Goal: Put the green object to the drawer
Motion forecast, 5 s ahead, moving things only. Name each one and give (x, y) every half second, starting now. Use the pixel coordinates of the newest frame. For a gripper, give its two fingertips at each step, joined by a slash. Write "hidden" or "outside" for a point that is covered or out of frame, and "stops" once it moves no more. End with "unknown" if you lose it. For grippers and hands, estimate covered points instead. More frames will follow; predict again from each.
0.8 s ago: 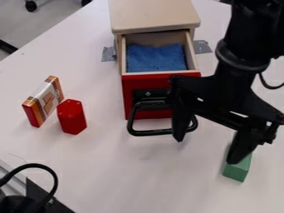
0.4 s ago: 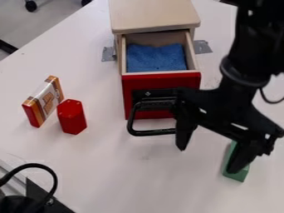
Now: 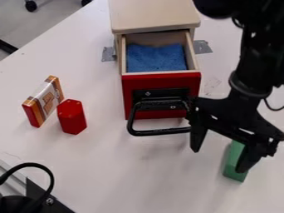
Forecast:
green block: (239, 155) (240, 154) (242, 154) (243, 153) (243, 153) (243, 153) (243, 153) (244, 153) (243, 153) (236, 152) (225, 152)
black robot gripper: (195, 152)/(240, 172) (201, 159)/(242, 179) (205, 164)/(244, 185) (203, 174)/(243, 193) (201, 180)/(244, 198) (204, 176)/(248, 190) (215, 172)/(260, 185) (225, 169)/(270, 180) (223, 166)/(266, 176) (216, 164)/(254, 172) (207, 165)/(237, 169)

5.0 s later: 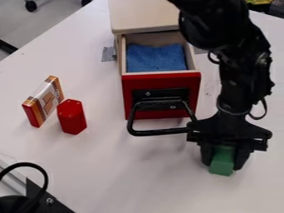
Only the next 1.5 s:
green block: (225, 152) (220, 122) (216, 92) (212, 62)
black robot gripper: (207, 165)/(237, 169) (204, 135)/(234, 139) (201, 106)/(232, 108) (198, 76)/(229, 77)

